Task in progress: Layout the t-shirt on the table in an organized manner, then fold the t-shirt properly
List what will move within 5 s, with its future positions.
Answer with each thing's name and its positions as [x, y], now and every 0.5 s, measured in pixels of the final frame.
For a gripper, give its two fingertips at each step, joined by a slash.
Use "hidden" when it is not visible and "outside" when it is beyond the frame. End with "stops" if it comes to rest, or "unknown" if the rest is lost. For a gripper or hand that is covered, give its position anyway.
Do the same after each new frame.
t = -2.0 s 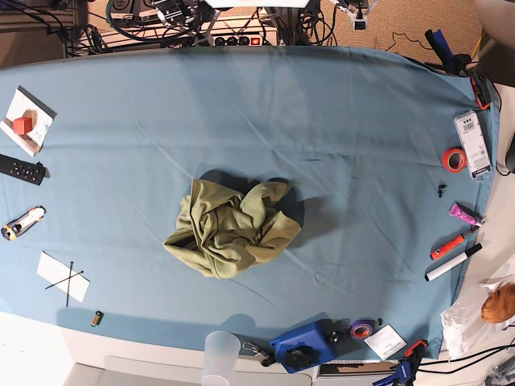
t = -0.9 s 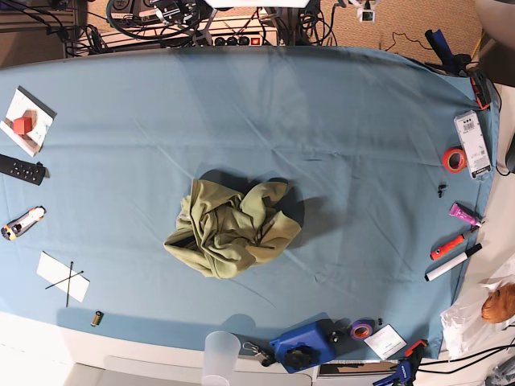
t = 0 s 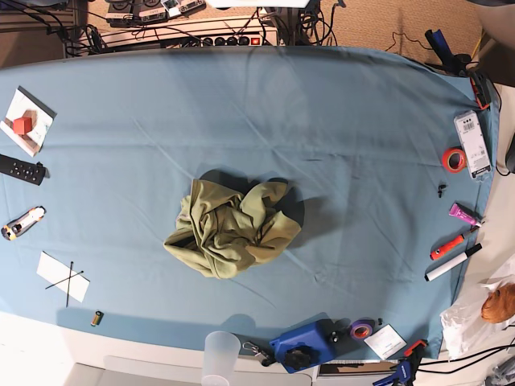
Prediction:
robot's left gripper: outside outside [407, 12]/[406, 12] [432, 63]/[431, 63] [436, 106]/[435, 105] [439, 137]/[438, 137] [406, 167]/[394, 161] [395, 208]/[365, 198] [400, 210]/[370, 202] stops
robot's right gripper: outside outside outside [169, 28]/[169, 28] [167, 72]/[167, 72] [165, 98]/[165, 98] [156, 136]/[152, 138] [152, 177]/[130, 186] [155, 205]/[134, 213] [182, 201]/[161, 212] [193, 207]/[173, 213]

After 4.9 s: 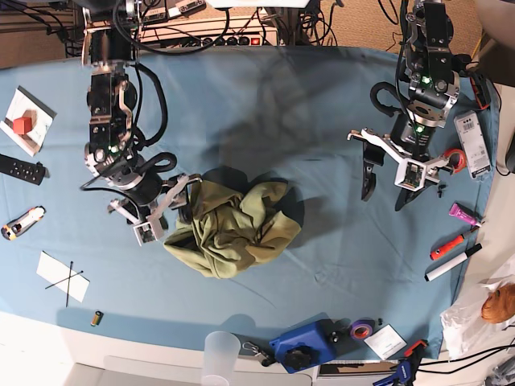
olive green t-shirt: [232, 228] [233, 230] [229, 239] [194, 239] [191, 248] [244, 300] [196, 302] [161, 256] [153, 242] [150, 236] [150, 236]
robot's left gripper: [399, 210]/[369, 202] [399, 210]/[369, 202] [399, 210]/[369, 202] [359, 205]/[331, 189] [297, 213]/[270, 191] [323, 216]/[294, 198] [322, 216]/[294, 199] [314, 216]/[286, 198] [272, 240]/[251, 225] [252, 267]/[230, 256] [253, 262]/[232, 253]
robot's right gripper: [192, 211]/[170, 218] [208, 206]/[189, 213] [206, 216]/[205, 216] [124, 254]/[122, 254] [169, 269]/[168, 270] [217, 350]/[215, 351] [114, 363]/[112, 363] [57, 264]/[56, 264] [41, 218]/[40, 218] stops

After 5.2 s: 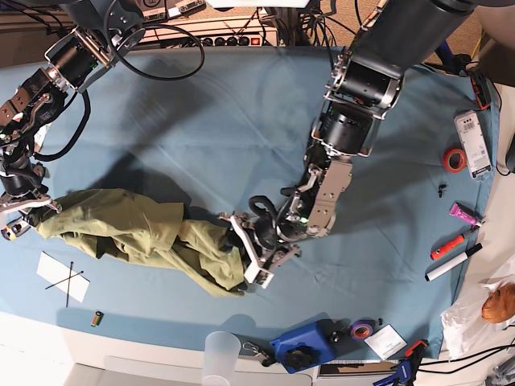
olive green t-shirt: [150, 236] [149, 236] [138, 237] [163, 252] [206, 277] [222, 285] [225, 257] [234, 234] [243, 226] stops
robot's left gripper: [244, 262]/[224, 254] [229, 258]/[228, 257] [225, 270]/[224, 269] [288, 294]/[287, 293] [369, 318]/[367, 318] [389, 327]/[388, 327] [394, 278]/[393, 278] [432, 281]/[430, 280] [403, 287]/[401, 286] [418, 294]/[385, 285] [406, 260]/[382, 251]
robot's right gripper: [43, 218]/[42, 218] [44, 219]/[42, 218] [34, 233]/[32, 232] [30, 246]/[29, 246] [62, 290]/[60, 289] [69, 291]/[68, 291] [72, 272]/[70, 273] [49, 246]/[48, 246] [75, 262]/[74, 262] [80, 276]/[70, 276] [43, 269]/[32, 268]

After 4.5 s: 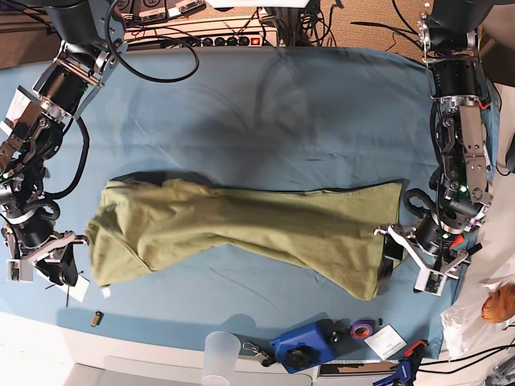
robot's left gripper: [418, 294]/[385, 285] [406, 260]/[382, 251] [474, 198]/[450, 195] [452, 161]/[429, 154] [404, 187]/[382, 176] [399, 195]/[378, 184] [395, 199]/[375, 187] [393, 204]/[373, 194] [381, 201]/[379, 201] [379, 199]/[378, 199] [378, 225]/[377, 224]
robot's right gripper: [80, 276]/[70, 276] [43, 269]/[32, 268] [57, 186]/[48, 185] [62, 153]/[54, 152] [72, 147]/[60, 145] [106, 158]/[91, 160] [112, 167]/[96, 169] [117, 170]/[101, 172] [119, 172]/[104, 173] [130, 178]/[129, 178] [111, 214]/[110, 214]

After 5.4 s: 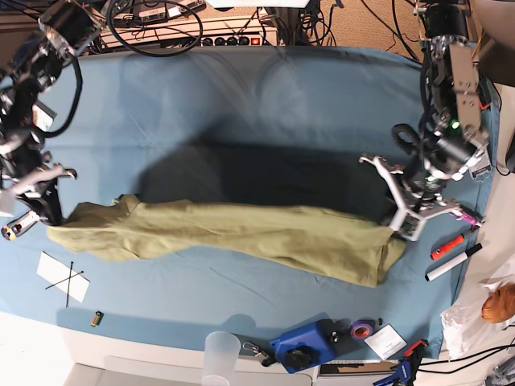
olive green t-shirt: [240, 236] [229, 209] [233, 196] [231, 221] [229, 245] [239, 238] [238, 239] [238, 239] [238, 239] [239, 239] [248, 243]
robot's left gripper: [385, 226]/[383, 225] [453, 203]/[451, 202] [483, 220]/[481, 219] [456, 272]/[454, 272] [411, 323]/[409, 322] [420, 350]/[397, 344] [405, 323]/[390, 318] [458, 263]/[449, 262] [452, 180]/[437, 174] [450, 168]/[435, 162] [450, 168]/[435, 163]
robot's right gripper: [66, 218]/[65, 218] [26, 198]/[25, 199] outside [32, 257]/[31, 257] [64, 314]/[63, 314] [63, 332]/[52, 330] [38, 322]/[27, 318] [47, 243]/[37, 241] [70, 168]/[53, 168] [93, 175]/[79, 174] [116, 197]/[114, 197]

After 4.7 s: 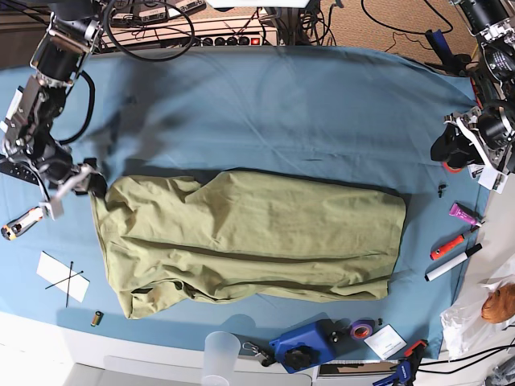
olive green t-shirt: [240, 239] [252, 244] [256, 249] [254, 252] [254, 253] [253, 253] [253, 252] [250, 253] [247, 254] stops
robot's left gripper: [450, 168]/[435, 162] [451, 170]/[436, 164] [409, 181]/[393, 172] [396, 204]/[379, 196] [376, 200]/[361, 194] [373, 209]/[373, 209] [393, 204]/[380, 204] [382, 210]/[382, 210] [402, 212]/[402, 212] [403, 228]/[402, 228] [394, 250]/[383, 248]
robot's right gripper: [108, 187]/[94, 187] [109, 211]/[107, 211] [78, 278]/[77, 277] [91, 266]/[89, 266] [93, 262]/[92, 262] [100, 259]/[99, 259] [101, 257]/[99, 257] [101, 257]/[99, 257] [94, 265]/[93, 265] [68, 254]/[67, 254] [92, 239]/[91, 238]

